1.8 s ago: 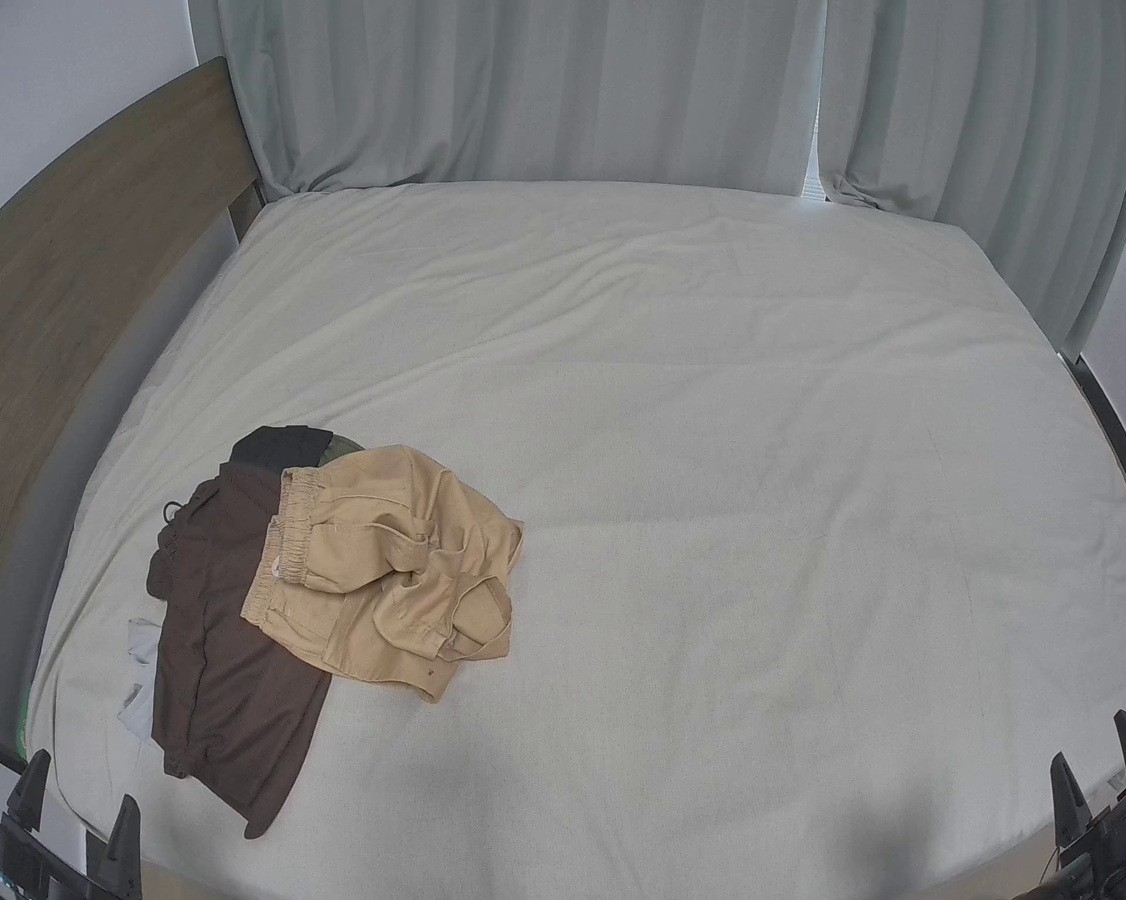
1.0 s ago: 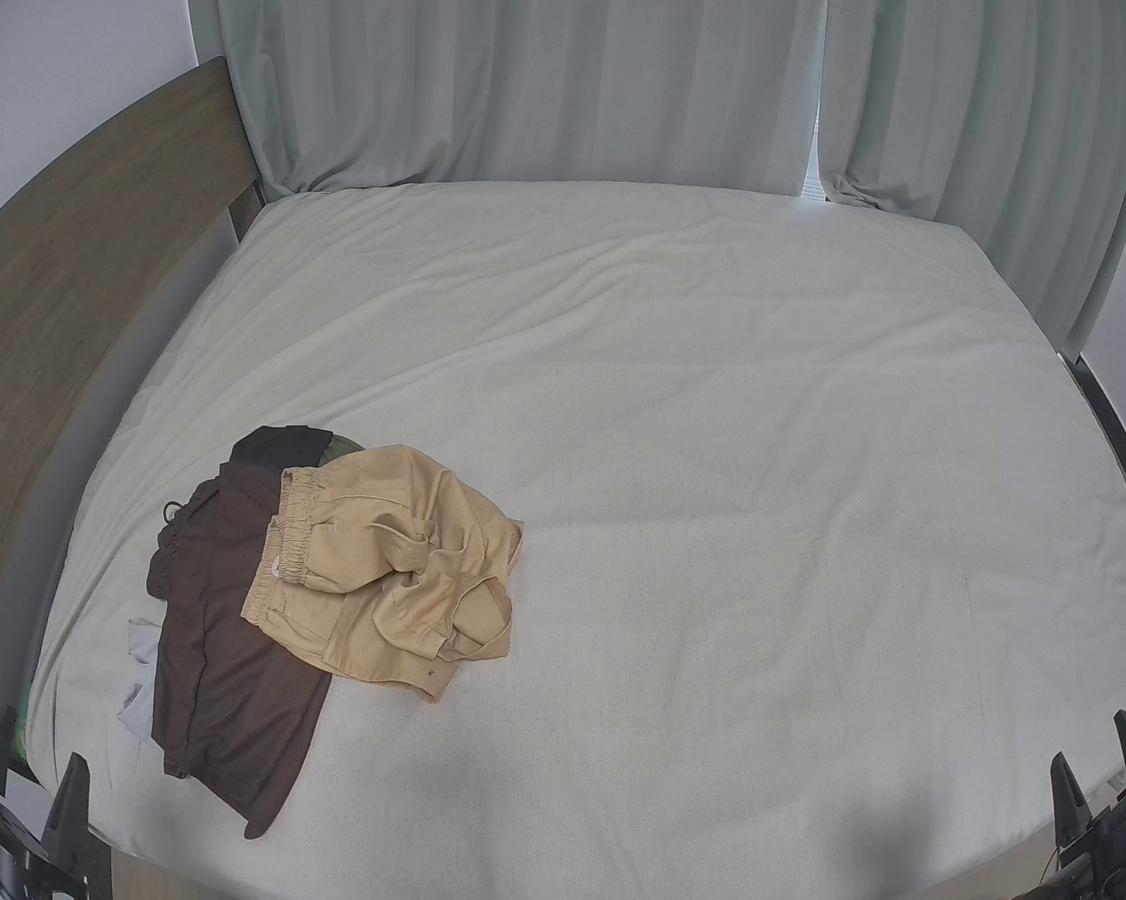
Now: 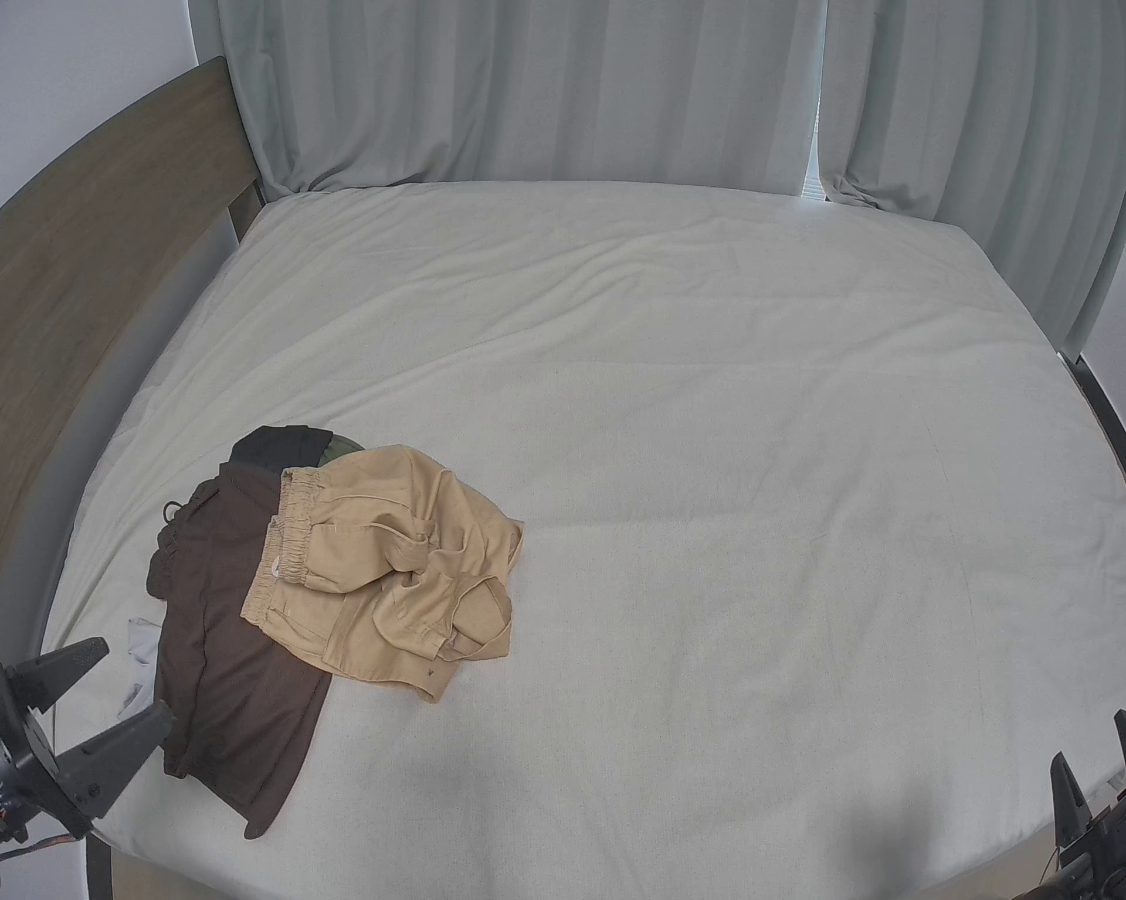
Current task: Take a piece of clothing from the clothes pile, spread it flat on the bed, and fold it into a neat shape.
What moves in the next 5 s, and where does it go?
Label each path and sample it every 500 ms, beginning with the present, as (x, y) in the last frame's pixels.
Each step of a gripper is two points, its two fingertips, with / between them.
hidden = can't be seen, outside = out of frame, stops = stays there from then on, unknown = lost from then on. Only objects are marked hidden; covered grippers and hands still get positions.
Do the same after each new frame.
robot's left gripper: (101, 641)/(158, 705) (154, 563)/(208, 606) (190, 555)/(231, 573) (210, 540)/(251, 545) (222, 532)/(261, 530) (246, 518)/(284, 513) (276, 517)/(313, 513) (287, 513)/(324, 509) (279, 511)/(315, 506) (306, 523)/(342, 521) (321, 523)/(354, 528)

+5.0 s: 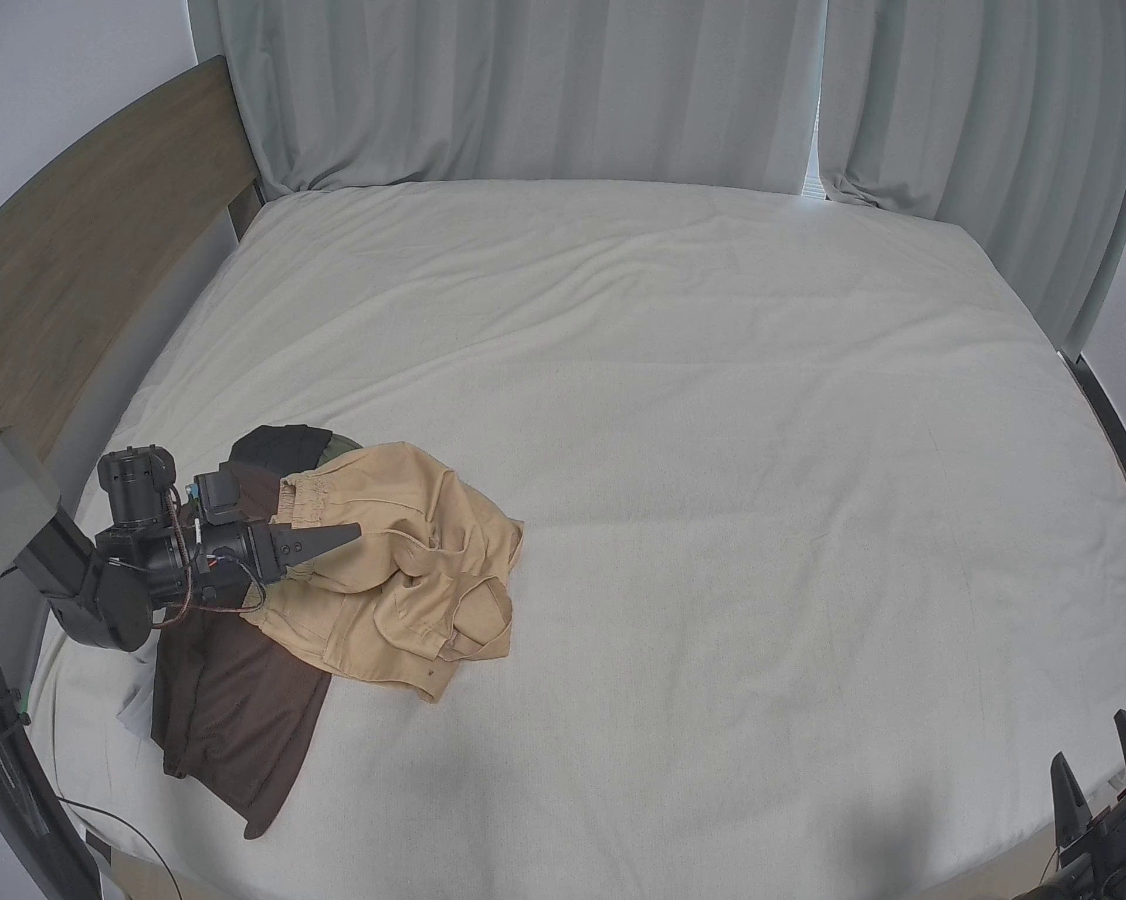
tan drawstring shorts: (389, 568) (389, 568) (390, 569) (391, 570) (392, 573) (391, 580) (391, 582) (396, 578) (412, 568) (439, 565) (451, 567)
robot's left gripper: (321, 523)/(354, 528) (336, 519)/(369, 523) (346, 513)/(357, 514) (344, 527)/(345, 526) (325, 526)/(327, 526) (318, 536)/(319, 535) (339, 495)/(340, 492) (358, 452)/(359, 448) (392, 412)/(393, 406) (420, 347)/(421, 340) (427, 350)/(428, 343)

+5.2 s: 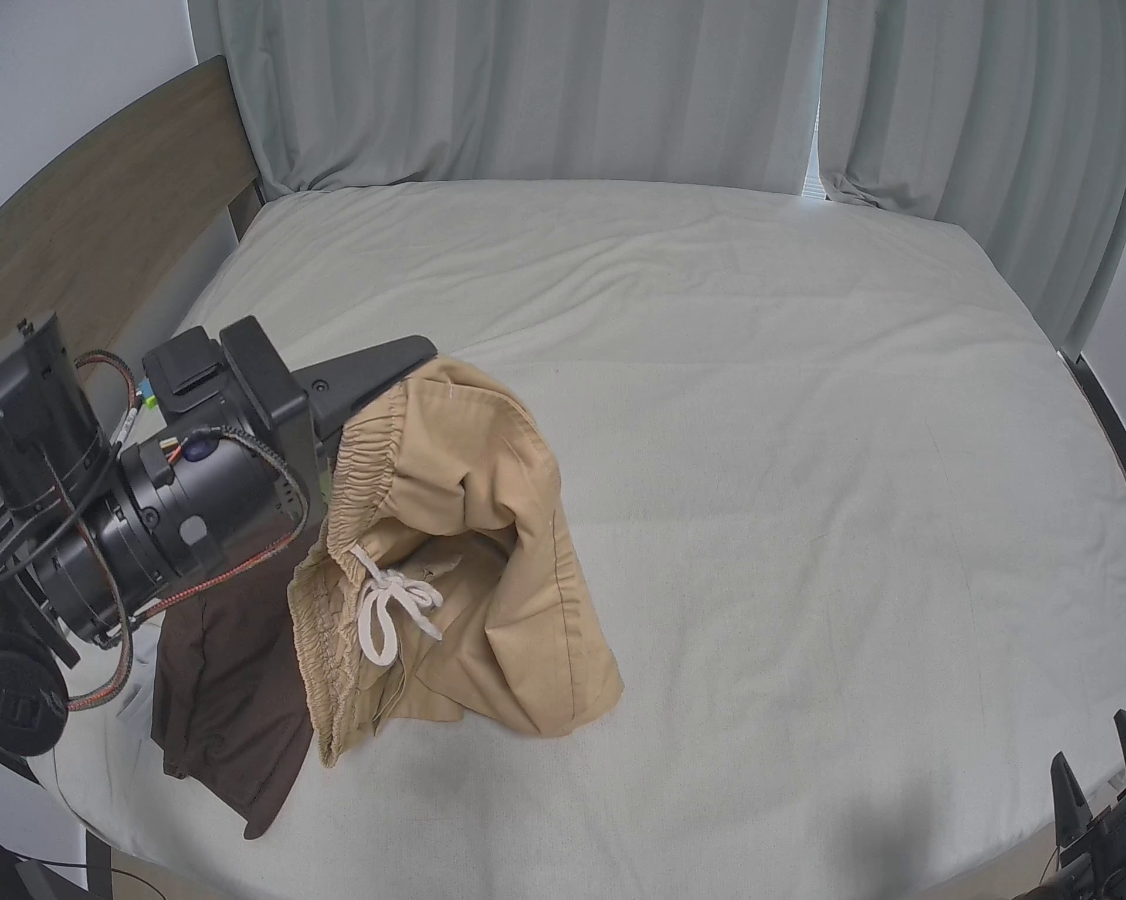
tan drawstring shorts: (452, 568) (518, 552) (610, 565) (659, 581) (696, 595) (739, 599) (809, 562) (729, 599) (658, 618) (624, 633) (617, 645)
robot's left gripper: (425, 350)/(427, 343) (489, 284)/(491, 276) (647, 277)/(651, 268) (782, 276)/(786, 267) (846, 294)/(851, 285) (904, 313)/(908, 304) (934, 231)/(936, 221) (757, 399)/(761, 392) (577, 408)/(579, 402) (480, 468)/(482, 464) (458, 555)/(461, 553)

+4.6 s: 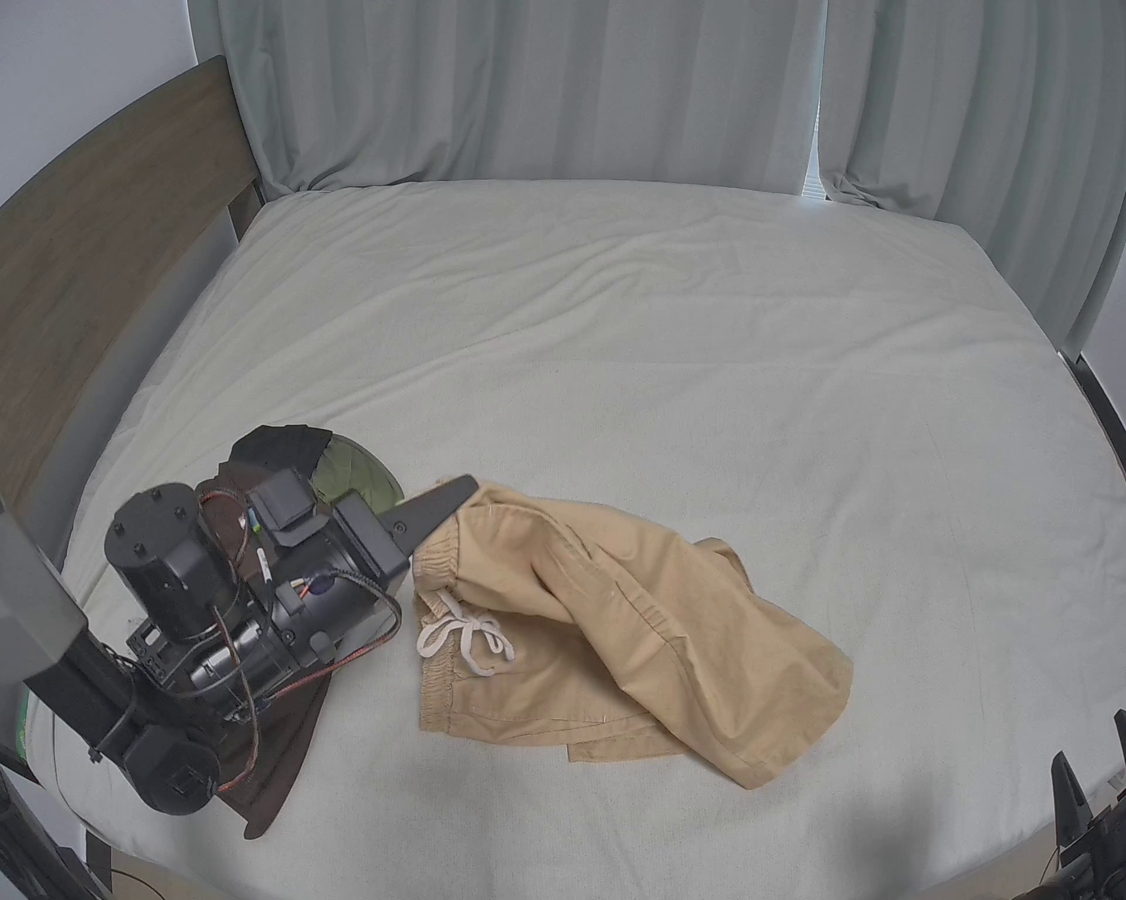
robot's left gripper: (469, 484)/(471, 481) (456, 558)/(459, 556) (435, 557)/(438, 555) (434, 556)/(437, 555) (432, 554)/(435, 552) (433, 552)/(436, 550) (432, 544)/(435, 543) (432, 536)/(435, 534) (433, 541)/(436, 539) (424, 537)/(427, 535) (420, 534)/(423, 532)
robot's right gripper: (1064, 749)/(1121, 709) (1063, 750)/(1120, 709) (1062, 750)/(1121, 709) (1114, 701)/outside (1060, 705)/(1089, 647) (1026, 662)/(1032, 599) (919, 627)/(942, 577) (828, 670)/(868, 647) (806, 699)/(852, 682) (776, 715)/(825, 697) (753, 768)/(806, 752)

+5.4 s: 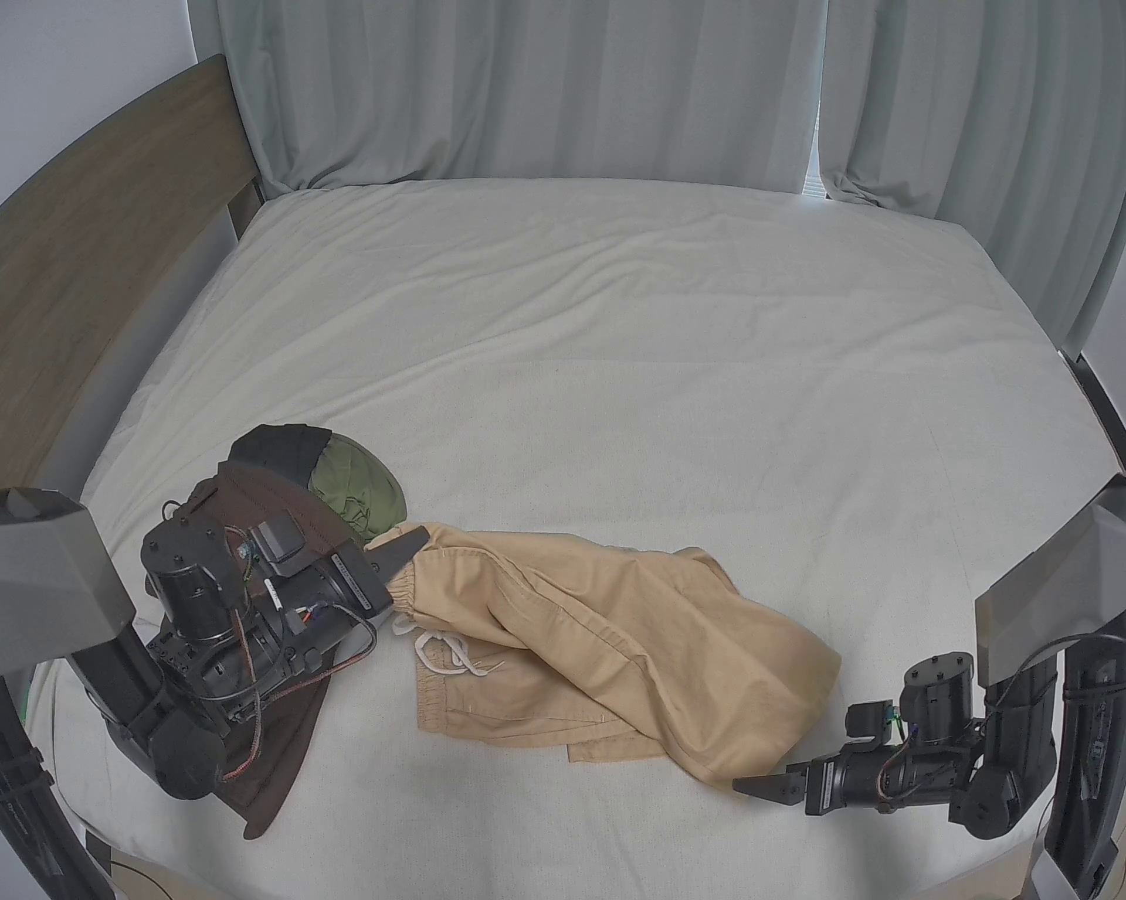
tan drawstring shorts: (609, 650) (609, 647) (606, 645) (603, 643) (600, 638) (602, 629) (598, 633) (598, 633) (598, 632) (597, 628) (595, 614)
robot's left gripper: (420, 534)/(423, 532) (419, 531)/(422, 530) (419, 531)/(423, 529) (420, 533)/(423, 531) (421, 536)/(424, 534) (413, 530)/(416, 528) (410, 535)/(413, 533) (411, 535)/(414, 533) (411, 533)/(414, 531) (409, 523)/(412, 521) (403, 477)/(406, 475)
robot's right gripper: (738, 778)/(791, 764) (706, 779)/(759, 766) (704, 779)/(756, 766) (737, 758)/(739, 758) (800, 644)/(801, 644) (858, 536)/(858, 537) (825, 581)/(828, 583) (791, 583)/(816, 611) (776, 582)/(802, 607) (788, 594)/(790, 596) (801, 577)/(803, 578)

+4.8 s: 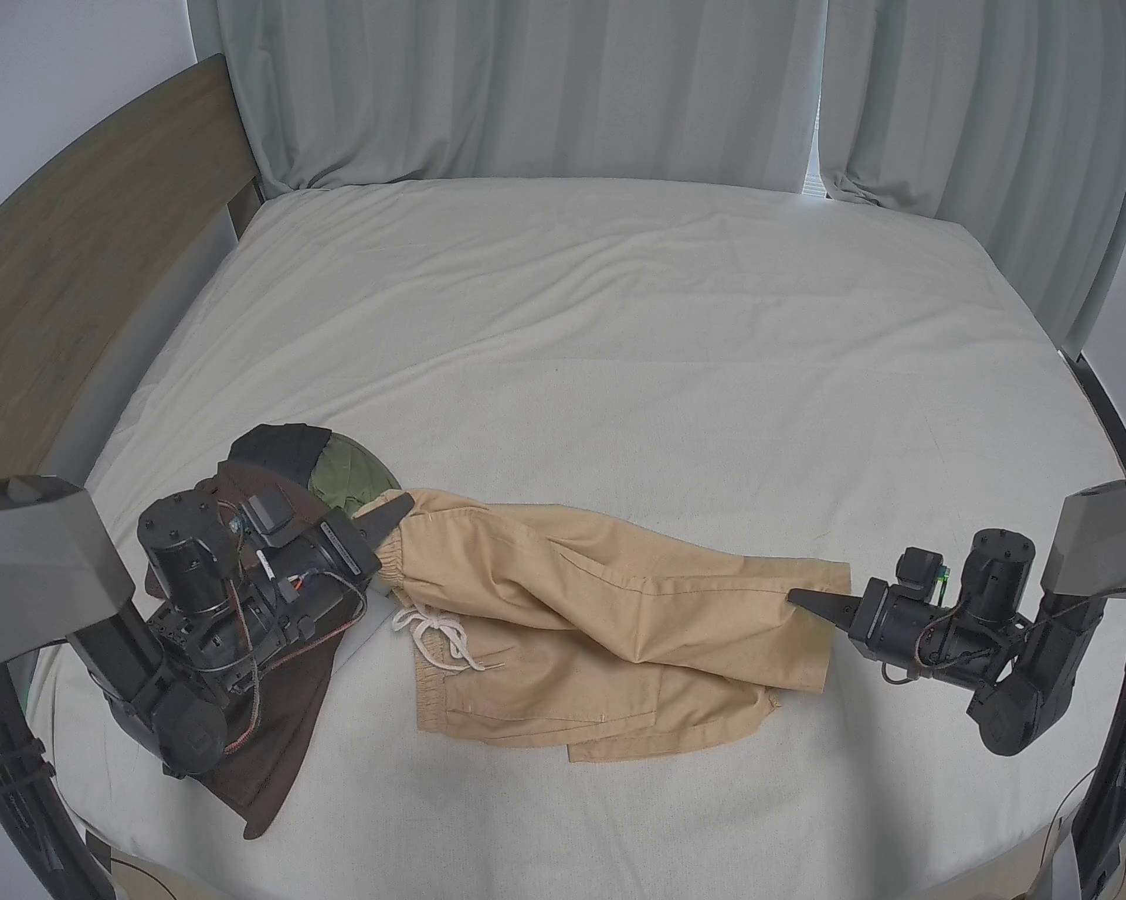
tan drawstring shorts: (595, 624) (595, 599) (598, 582) (602, 564) (603, 557) (603, 554) (603, 550) (602, 546) (601, 544) (596, 548) (592, 551)
robot's left gripper: (405, 501)/(408, 499) (405, 455)/(407, 453) (386, 429)/(389, 429) (364, 403)/(367, 402) (357, 406)/(360, 406) (354, 410)/(357, 410) (354, 415)/(357, 414) (363, 402)/(365, 401) (378, 391)/(381, 390) (381, 389)/(384, 388) (392, 391)/(395, 391)
robot's right gripper: (793, 591)/(794, 592) (820, 541)/(820, 542) (848, 500)/(848, 501) (882, 466)/(883, 467) (896, 452)/(896, 453) (906, 442)/(906, 443) (899, 425)/(899, 426) (864, 408)/(864, 409) (835, 402)/(836, 403) (815, 412)/(816, 413) (805, 411)/(806, 412)

